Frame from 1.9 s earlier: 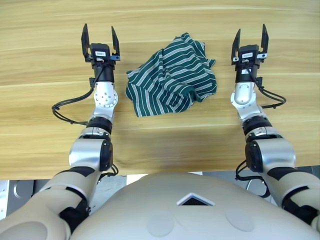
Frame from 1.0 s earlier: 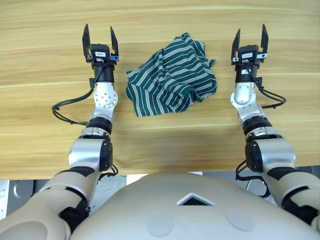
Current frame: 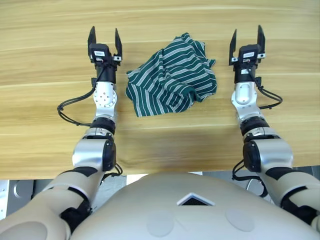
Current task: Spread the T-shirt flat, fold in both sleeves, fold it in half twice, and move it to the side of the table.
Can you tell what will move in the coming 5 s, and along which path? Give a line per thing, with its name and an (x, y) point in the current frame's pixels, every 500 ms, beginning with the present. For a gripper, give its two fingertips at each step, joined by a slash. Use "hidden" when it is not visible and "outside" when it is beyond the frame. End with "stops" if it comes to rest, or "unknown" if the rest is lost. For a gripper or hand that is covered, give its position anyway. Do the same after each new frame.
green striped T-shirt: (173, 79) (173, 79) (173, 79) (173, 79) (173, 79) (173, 79) (170, 78) (167, 78) (164, 78) (162, 77) (160, 76)
left gripper: (94, 26)/(116, 28) (146, 89)/(156, 103) (166, 112)/(171, 129) (165, 112)/(170, 128) (167, 102)/(172, 118) (167, 100)/(169, 106) (148, 96)/(149, 101) (128, 92)/(130, 96) (112, 88)/(115, 91) (110, 84)/(112, 87) (107, 80)/(109, 83)
right gripper: (236, 29)/(259, 25) (231, 75)/(244, 63) (226, 89)/(234, 74) (222, 85)/(231, 70) (218, 83)/(227, 68) (217, 84)/(226, 69) (212, 91)/(219, 76) (206, 98)/(213, 83) (202, 102)/(207, 89) (202, 97)/(204, 88) (201, 92)/(202, 87)

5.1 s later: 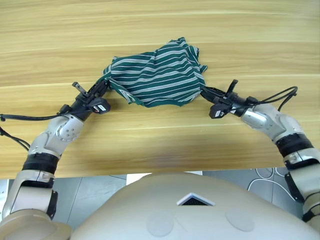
green striped T-shirt: (160, 76) (160, 77) (159, 78) (159, 78) (168, 77) (180, 75) (173, 60) (168, 52) (170, 68) (170, 69) (168, 77)
left gripper: (106, 79)/(109, 83) (113, 83)/(115, 86) (119, 86)/(122, 90) (120, 86)/(122, 90) (97, 71)/(102, 73) (71, 53)/(79, 55) (101, 67)/(106, 70) (124, 82)/(128, 86) (118, 97)/(121, 106) (99, 91)/(111, 105) (100, 83)/(111, 96)
right gripper: (201, 91)/(202, 87) (201, 95)/(204, 89) (202, 98)/(206, 91) (199, 89)/(200, 83) (243, 69)/(246, 63) (291, 50)/(299, 42) (254, 67)/(259, 61) (224, 87)/(227, 81) (222, 106)/(227, 98) (218, 106)/(232, 88) (199, 117)/(209, 101)

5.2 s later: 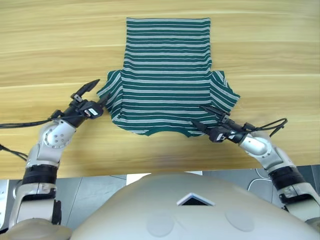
left gripper: (100, 79)/(110, 93) (102, 84)/(108, 97) (104, 89)/(106, 102) (105, 90)/(107, 99) (107, 89)/(107, 94) (119, 87)/(119, 91) (134, 84)/(134, 87) (148, 82)/(148, 89) (153, 78)/(154, 89) (151, 69)/(154, 82) (153, 67)/(155, 79)
right gripper: (191, 121)/(200, 106) (204, 102)/(219, 86) (217, 84)/(238, 65) (220, 81)/(242, 61) (220, 82)/(243, 62) (220, 82)/(242, 62) (219, 83)/(240, 63) (230, 81)/(250, 63) (247, 87)/(262, 72) (244, 98)/(251, 84) (239, 96)/(242, 83)

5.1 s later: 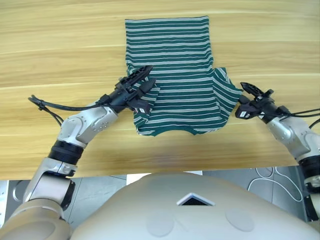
left gripper: (153, 66)/(155, 79) (145, 63)/(149, 77) (135, 60)/(142, 74) (132, 62)/(139, 76) (137, 69)/(143, 83) (135, 72)/(141, 85) (135, 84)/(139, 97) (142, 103)/(141, 116) (147, 119)/(144, 132) (149, 121)/(147, 129) (146, 104)/(145, 110)
right gripper: (238, 95)/(241, 83) (237, 92)/(238, 84) (231, 91)/(232, 86) (220, 89)/(221, 85) (207, 92)/(207, 87) (201, 95)/(203, 86) (208, 101)/(212, 90) (221, 111)/(224, 100) (230, 119)/(232, 109) (226, 119)/(227, 112) (223, 99)/(224, 94)

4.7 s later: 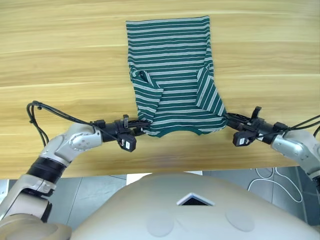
green striped T-shirt: (174, 77) (172, 70) (171, 63) (170, 55) (168, 54) (166, 53) (169, 56) (192, 74) (216, 83) (225, 83) (195, 76)
left gripper: (150, 122)/(148, 128) (144, 92)/(143, 98) (138, 62)/(139, 67) (131, 32)/(134, 36) (126, 29)/(130, 37) (121, 27)/(125, 39) (110, 24)/(117, 39) (75, 20)/(96, 35) (149, 42)/(159, 63) (213, 68)/(207, 91) (180, 68)/(179, 90)
right gripper: (225, 119)/(225, 114) (222, 86)/(223, 81) (220, 53)/(221, 48) (217, 20)/(219, 14) (200, 27)/(204, 17) (184, 34)/(190, 20) (176, 47)/(183, 29) (203, 82)/(211, 66) (241, 45)/(260, 32) (259, 4)/(290, 0) (235, 18)/(260, 9)

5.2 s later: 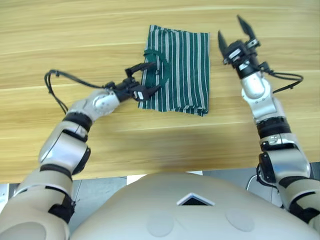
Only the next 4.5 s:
green striped T-shirt: (176, 71) (173, 84) (173, 84) (172, 84) (171, 84) stops
left gripper: (157, 64)/(161, 86) (121, 40)/(142, 64) (174, 100)/(176, 122) (165, 96)/(169, 116) (157, 100)/(163, 124) (144, 100)/(150, 126) (124, 94)/(126, 116) (150, 103)/(147, 122) (153, 109)/(152, 122) (150, 106)/(149, 113)
right gripper: (219, 31)/(238, 15) (199, 104)/(208, 88) (199, 102)/(208, 86) (200, 103)/(208, 89) (207, 92)/(220, 75) (212, 90)/(227, 73) (208, 118)/(211, 104) (201, 124)/(201, 109) (198, 125)/(197, 114) (197, 124)/(196, 120)

